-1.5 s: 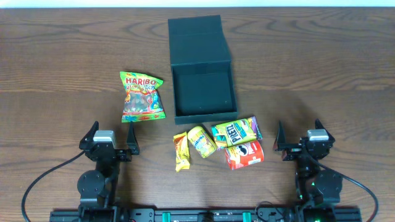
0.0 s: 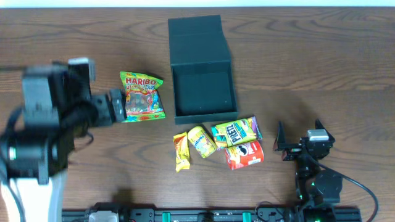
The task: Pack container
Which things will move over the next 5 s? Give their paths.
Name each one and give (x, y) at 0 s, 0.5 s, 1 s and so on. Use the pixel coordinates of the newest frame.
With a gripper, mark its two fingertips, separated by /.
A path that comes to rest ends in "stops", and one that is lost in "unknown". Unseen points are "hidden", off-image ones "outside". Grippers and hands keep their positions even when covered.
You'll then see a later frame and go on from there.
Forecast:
green Haribo candy bag: (142, 97) (142, 97) (142, 97) (145, 95) (149, 94) (152, 92) (152, 93) (151, 93) (160, 87) (206, 85) (204, 91)
left gripper: (115, 90)/(120, 121) (119, 92)/(137, 105) (123, 94)/(154, 90) (127, 93)/(158, 89) (130, 92)/(161, 88) (134, 91)/(164, 86) (137, 93)/(161, 89) (138, 93)/(156, 90) (148, 87)/(165, 86) (196, 82)/(210, 89) (199, 88)/(214, 94)

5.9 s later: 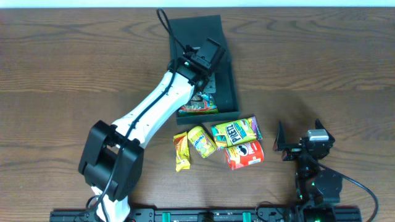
left gripper: (194, 88)/(210, 94) (193, 90)/(208, 97) (192, 92)/(207, 99) (192, 93)/(207, 100) (189, 94)/(204, 102) (180, 90)/(199, 100) (157, 101)/(180, 112) (114, 127)/(137, 133) (106, 125)/(128, 125) (107, 117)/(128, 113) (109, 109)/(128, 100)
right gripper: (280, 121)/(317, 119) (280, 121)/(317, 119) (280, 121)/(317, 119) (280, 121)/(317, 119) (280, 121)/(317, 119) (280, 121)/(317, 119) (280, 121)/(317, 119) (280, 121)/(317, 119) (279, 131)/(305, 123) (278, 145)/(289, 127) (277, 158)/(274, 131)

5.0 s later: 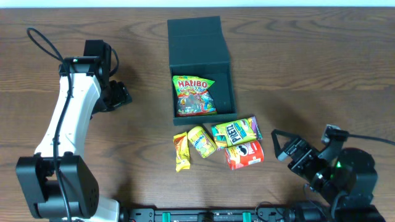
red Pringles can: (244, 155) (244, 155) (244, 155) (244, 155) (244, 155) (244, 160) (242, 163) (239, 164) (236, 149) (225, 110) (223, 95)
right gripper: (277, 158)/(274, 131) (270, 157)/(256, 129) (266, 167)/(246, 131) (261, 178)/(241, 140) (258, 183)/(240, 147) (254, 182)/(238, 147) (251, 179)/(238, 150) (251, 175)/(236, 155) (249, 153)/(228, 147) (239, 111)/(216, 112) (236, 95)/(213, 99)

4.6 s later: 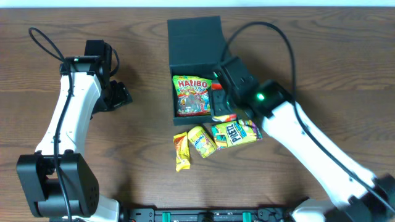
dark box with hinged lid: (201, 71) (201, 71) (201, 71) (201, 71) (201, 71) (201, 71) (201, 71) (202, 72) (207, 76) stops
green Pretz packet: (236, 133) (236, 133) (236, 133) (236, 133) (236, 133) (236, 133) (236, 133) (237, 134) (239, 141) stops
right gripper: (236, 101)/(213, 104) (236, 94)/(213, 98) (237, 95)/(210, 100) (232, 98)/(205, 103) (222, 107)/(197, 109) (206, 131)/(185, 118) (218, 96)/(203, 96) (217, 95)/(206, 97) (218, 101)/(207, 102) (214, 121)/(200, 112) (206, 152)/(208, 129)

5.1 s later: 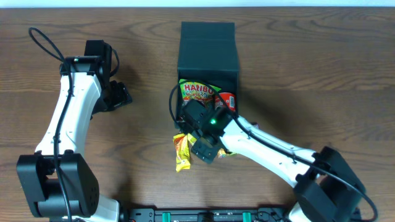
yellow Mentos bottle: (201, 143) (198, 145) (195, 145) (195, 147) (192, 137) (199, 120) (208, 103) (217, 86) (220, 83) stops
right gripper: (204, 159)/(210, 133) (196, 161)/(207, 135) (194, 161)/(205, 136) (195, 157)/(203, 138) (193, 146)/(200, 128) (200, 130)/(207, 112) (210, 112)/(215, 94) (221, 94)/(224, 77) (224, 92)/(226, 74) (222, 93)/(225, 73) (213, 107)/(220, 81)

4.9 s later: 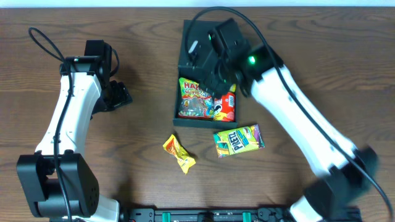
green Haribo candy bag: (197, 99) (197, 99) (197, 99) (197, 99) (197, 99) (197, 98) (196, 96) (192, 91) (189, 89) stops
red Pringles can: (224, 107) (224, 107) (224, 107) (224, 107) (224, 107) (225, 106) (224, 101) (220, 94) (218, 91) stops
yellow Mentos bottle: (222, 84) (222, 84) (222, 84) (222, 84) (222, 84) (222, 83) (219, 80) (214, 74) (212, 71) stops
dark box with hinged lid: (208, 75) (208, 75) (208, 75) (208, 75) (208, 75) (208, 74) (206, 71) (201, 66) (199, 64) stops
right gripper: (214, 96)/(221, 70) (209, 149)/(218, 122) (213, 171)/(218, 143) (215, 160)/(220, 137) (220, 143)/(226, 125) (223, 132)/(229, 117) (224, 126)/(229, 112) (223, 126)/(227, 111) (237, 141)/(241, 117) (248, 164)/(244, 125) (243, 169)/(235, 125)

